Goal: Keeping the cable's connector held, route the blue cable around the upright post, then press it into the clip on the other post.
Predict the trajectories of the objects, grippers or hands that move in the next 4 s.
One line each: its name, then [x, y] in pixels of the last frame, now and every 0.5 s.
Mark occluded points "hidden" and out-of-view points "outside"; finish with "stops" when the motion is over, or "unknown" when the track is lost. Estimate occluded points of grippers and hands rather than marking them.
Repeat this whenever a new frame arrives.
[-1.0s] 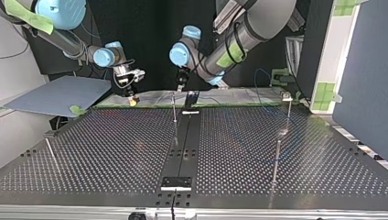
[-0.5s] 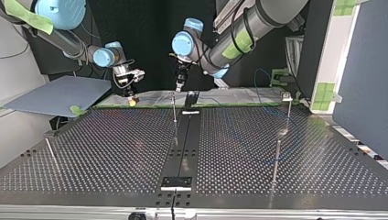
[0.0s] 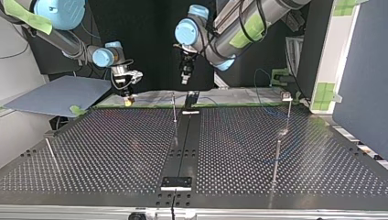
blue cable: [237, 131] [234, 130] [231, 129] [228, 126] [226, 123] stops
robot's left gripper: [183, 78] [187, 72] [191, 63] [197, 53] stops
robot's right gripper: [129, 101] [121, 99] [110, 101] [106, 110] [104, 113] stops

